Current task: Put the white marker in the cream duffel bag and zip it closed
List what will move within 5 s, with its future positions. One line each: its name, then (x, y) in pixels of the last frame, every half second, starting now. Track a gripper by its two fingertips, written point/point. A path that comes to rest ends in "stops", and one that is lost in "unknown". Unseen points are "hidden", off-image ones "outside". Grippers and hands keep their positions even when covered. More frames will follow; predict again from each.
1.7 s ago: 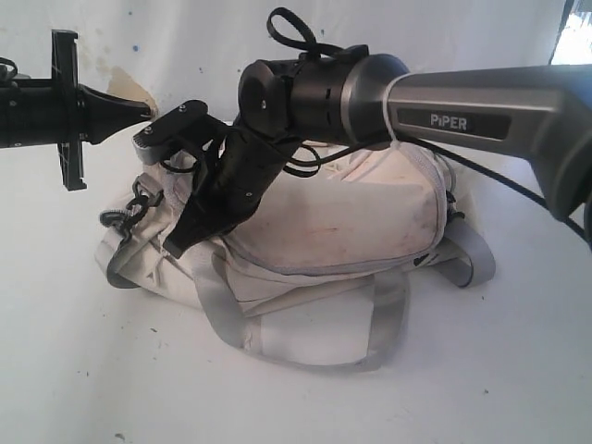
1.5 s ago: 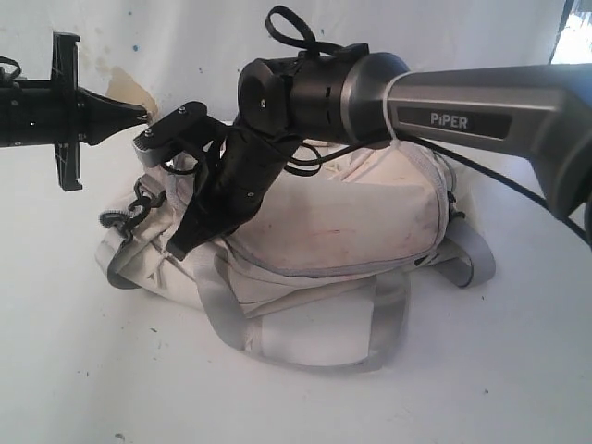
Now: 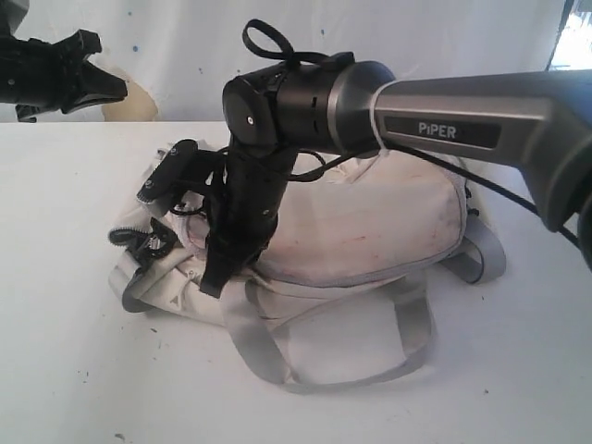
robot's left gripper: (130, 92)/(130, 92) (155, 145)/(184, 145) (188, 183)/(217, 212) (218, 186)/(239, 226) (211, 205)/(225, 237) (215, 212)/(216, 213) (199, 175)/(200, 175) (184, 153)/(185, 152) (201, 132)/(202, 131) (207, 120)/(207, 118) (200, 107)/(200, 106)
robot's right gripper: (227, 273)/(234, 258) (272, 254)/(321, 222) (326, 215)/(377, 197) (328, 213)/(379, 196) (328, 213)/(379, 196) (328, 213)/(379, 196) (322, 214)/(372, 196) (253, 194)/(297, 178) (188, 205)/(233, 180) (188, 196)/(214, 183) (220, 231)/(223, 229)

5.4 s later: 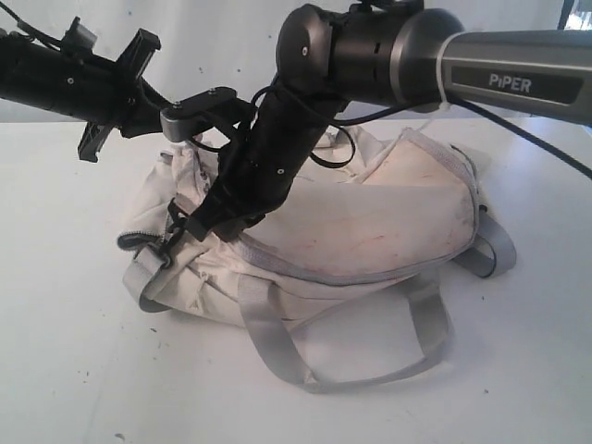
robot's left gripper: (189, 123)/(189, 123) (172, 120)/(172, 120) (140, 91)/(141, 91) (124, 91)/(144, 80) (114, 84)/(145, 71) (68, 139)/(69, 139) (29, 165)/(29, 165) (13, 166)/(13, 166) outside outside outside
robot's right gripper: (221, 241)/(224, 239) (221, 257)/(223, 254) (233, 259)/(235, 257) (224, 254)/(236, 244) (195, 233)/(254, 208) (331, 189)/(332, 189) (470, 211)/(470, 211) (555, 232)/(555, 232) outside outside outside

